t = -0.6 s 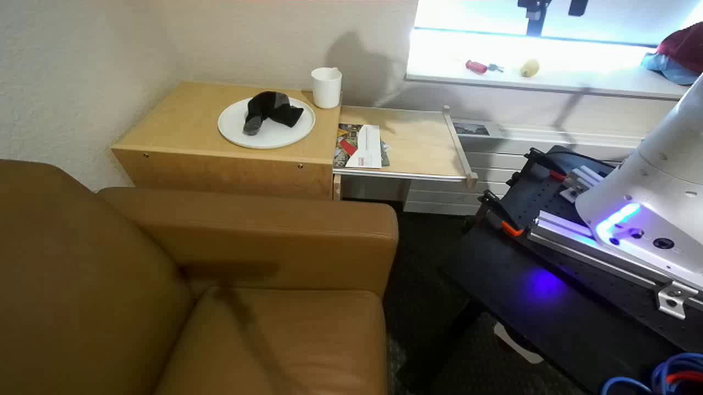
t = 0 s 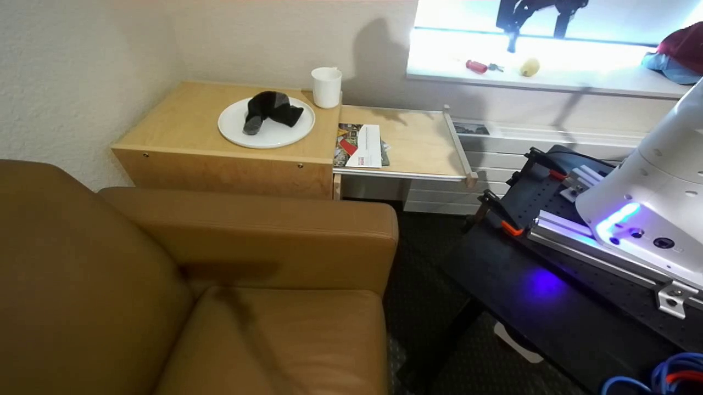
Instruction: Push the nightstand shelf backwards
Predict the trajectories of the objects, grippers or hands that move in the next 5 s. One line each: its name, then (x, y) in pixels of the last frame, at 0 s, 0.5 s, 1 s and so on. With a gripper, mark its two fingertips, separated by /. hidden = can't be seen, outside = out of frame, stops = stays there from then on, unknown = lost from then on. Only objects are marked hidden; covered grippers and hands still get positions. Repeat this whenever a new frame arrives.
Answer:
wooden pull-out shelf: (399, 143) (399, 143) (399, 143) (399, 143) (399, 143) (399, 143) (397, 143) (380, 142) (350, 140) (330, 139) (309, 137)
stack of magazines and papers: (361, 146) (361, 146) (361, 146) (361, 146) (361, 146) (361, 146) (360, 146) (342, 145) hidden hidden hidden
black robot gripper: (511, 52)/(558, 42) (502, 71)/(546, 65) (492, 90)/(534, 89) (490, 105)/(527, 106) (476, 117)/(510, 119) (468, 133)/(500, 134) (461, 141)/(492, 143) (443, 143)/(473, 144) (415, 142)/(445, 144) (408, 142)/(440, 144) (389, 142)/(420, 145)

